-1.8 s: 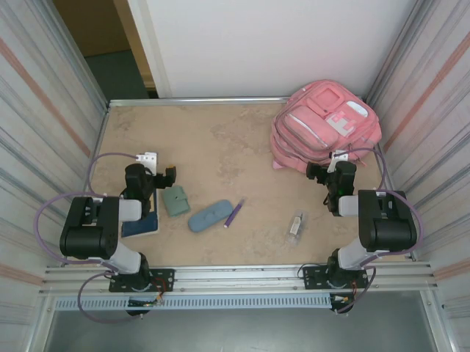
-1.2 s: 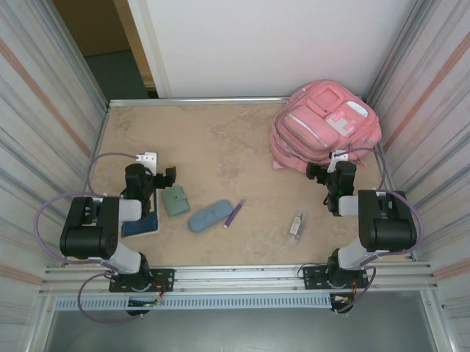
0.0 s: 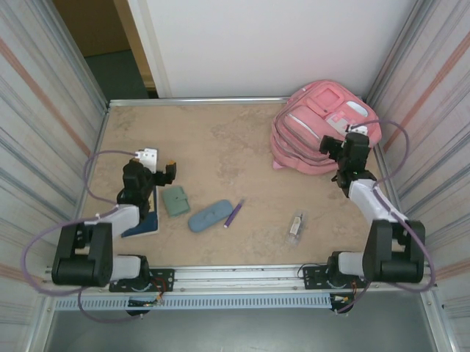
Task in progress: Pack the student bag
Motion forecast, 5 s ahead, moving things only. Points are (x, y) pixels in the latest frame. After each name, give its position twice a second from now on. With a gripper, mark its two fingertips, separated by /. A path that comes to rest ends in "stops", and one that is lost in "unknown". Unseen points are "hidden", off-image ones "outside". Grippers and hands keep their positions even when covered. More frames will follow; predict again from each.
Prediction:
pink backpack: (325, 127) (325, 127) (325, 127) (325, 127) (316, 130) (290, 132) (283, 132) stops
robot's left gripper: (145, 157)/(171, 161) (162, 152)/(189, 160) (160, 169)/(187, 174) (169, 178)/(194, 184) (173, 183)/(197, 187) (178, 185)/(200, 186) (206, 174)/(225, 170) (223, 169)/(240, 164) (222, 164)/(239, 157) (221, 157)/(233, 150) (229, 155)/(233, 152)
robot's right gripper: (334, 137)/(359, 146) (354, 147)/(374, 167) (290, 154)/(312, 156) (284, 147)/(299, 146) (277, 147)/(279, 146) (232, 142)/(235, 142) (281, 149)/(290, 151) (312, 178)/(327, 183) (306, 175)/(322, 180) (304, 173)/(319, 177) (298, 173)/(315, 177)

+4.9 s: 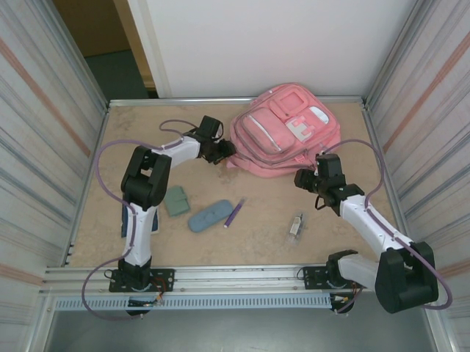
pink backpack: (284, 131) (276, 126) (269, 123) (268, 124) (267, 125) (267, 126) (267, 130) (273, 137) (282, 144) (287, 149) (288, 149)
robot's left gripper: (227, 156)/(234, 152) (227, 146)/(228, 146) (227, 123)/(228, 123) (228, 122)/(229, 122) (232, 120)/(232, 120) (231, 118)/(231, 118) (230, 121)/(230, 121) (232, 132)/(232, 132) (237, 155)/(238, 155) (223, 163)/(228, 161) (238, 174)/(245, 175)
robot's right gripper: (302, 173)/(318, 177) (299, 172)/(315, 177) (296, 170)/(306, 172) (298, 164)/(304, 166) (301, 162)/(306, 163) (301, 166)/(302, 166) (299, 166)/(300, 166) (262, 165)/(262, 166) (239, 164)/(241, 164) (238, 173)/(244, 174) (253, 163)/(262, 165)

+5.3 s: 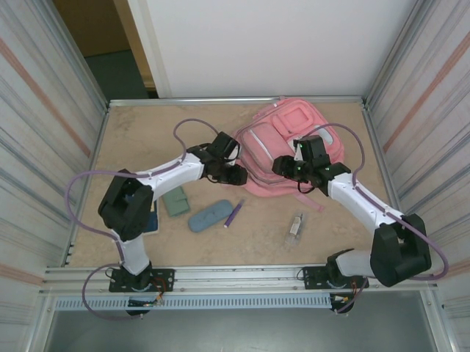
robot's left gripper: (236, 178)/(245, 180) (240, 184)/(244, 184) (239, 180)/(241, 181) (250, 180)/(252, 181) (254, 187)/(256, 188) (233, 179)/(234, 179) (240, 183)/(248, 185) (253, 178)/(262, 181) (256, 180)/(264, 182) (259, 182)/(261, 182) (247, 173)/(248, 173)
robot's right gripper: (276, 163)/(286, 167) (280, 164)/(289, 168) (278, 167)/(287, 171) (276, 179)/(292, 190) (281, 185)/(287, 194) (290, 177)/(290, 177) (303, 169)/(303, 170) (298, 168)/(298, 168) stops

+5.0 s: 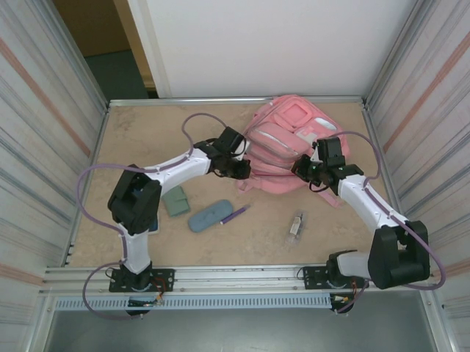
pink backpack: (295, 145) (278, 143) (261, 141) (254, 140) (256, 140) (260, 141) (263, 142) (266, 143) (267, 144) stops
robot's left gripper: (247, 173)/(248, 173) (248, 175)/(249, 175) (269, 181)/(270, 181) (274, 182)/(275, 182) (247, 179)/(248, 179) (242, 176)/(243, 177) (272, 181)/(273, 182) (266, 183)/(267, 183) (236, 168)/(238, 168) (221, 169)/(229, 168) (202, 182)/(215, 181)
robot's right gripper: (297, 166)/(297, 166) (290, 161)/(290, 161) (286, 150)/(296, 161) (275, 172)/(283, 184) (284, 175)/(284, 177) (290, 167)/(296, 180) (283, 167)/(287, 182) (284, 174)/(285, 175) (288, 168)/(289, 169) (287, 174)/(288, 175) (264, 172)/(274, 180)

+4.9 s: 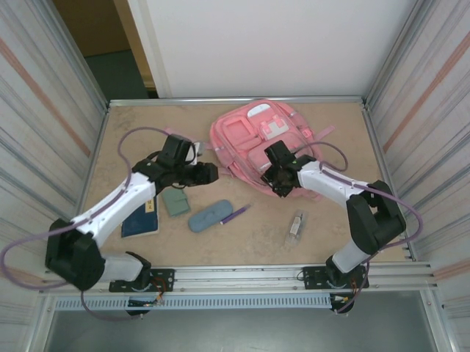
pink backpack: (265, 147) (262, 146) (262, 146) (262, 146) (262, 146) (261, 146) (257, 144) (253, 142) (253, 142) (252, 139) (250, 138)
robot's left gripper: (208, 176)/(218, 174) (197, 190)/(211, 190) (198, 191)/(212, 193) (198, 191)/(213, 193) (202, 197)/(216, 200) (213, 182)/(227, 183) (232, 163)/(246, 164) (231, 164)/(245, 163) (232, 163)/(232, 163) (233, 165)/(233, 165) (225, 166)/(235, 164)
robot's right gripper: (268, 177)/(276, 185) (277, 169)/(294, 175) (306, 172)/(327, 175) (290, 171)/(316, 174) (284, 173)/(312, 174) (306, 164)/(324, 176) (303, 146)/(311, 159) (285, 155)/(291, 163) (282, 152)/(292, 164) (287, 148)/(294, 156) (282, 145)/(290, 153)

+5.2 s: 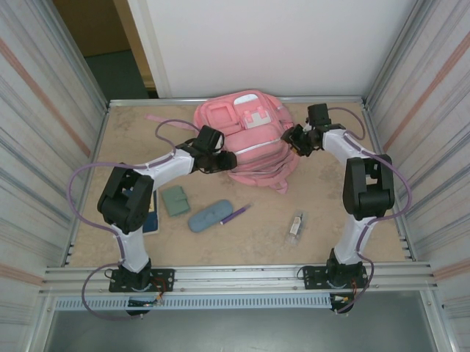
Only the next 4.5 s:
pink backpack: (250, 138) (250, 138) (256, 140) (255, 145) (256, 149) (259, 150) (257, 149) (258, 148) (260, 146) (261, 144)
purple pen: (235, 214) (235, 214) (235, 214) (228, 219) (223, 224) stops
robot's left gripper: (226, 165)/(235, 163) (229, 157)/(238, 154) (231, 149)/(240, 148) (225, 131)/(233, 129) (228, 119)/(237, 116) (225, 143)/(234, 140) (182, 152)/(196, 148) (150, 207)/(162, 198) (145, 224)/(155, 214) (156, 225)/(163, 216)
robot's right gripper: (286, 138)/(293, 145) (279, 139)/(285, 145) (282, 136)/(282, 136) (275, 120)/(276, 121) (279, 133)/(280, 133) (277, 155)/(280, 158) (281, 145)/(290, 151) (237, 171)/(250, 167) (195, 228)/(205, 216) (195, 214)/(205, 203)

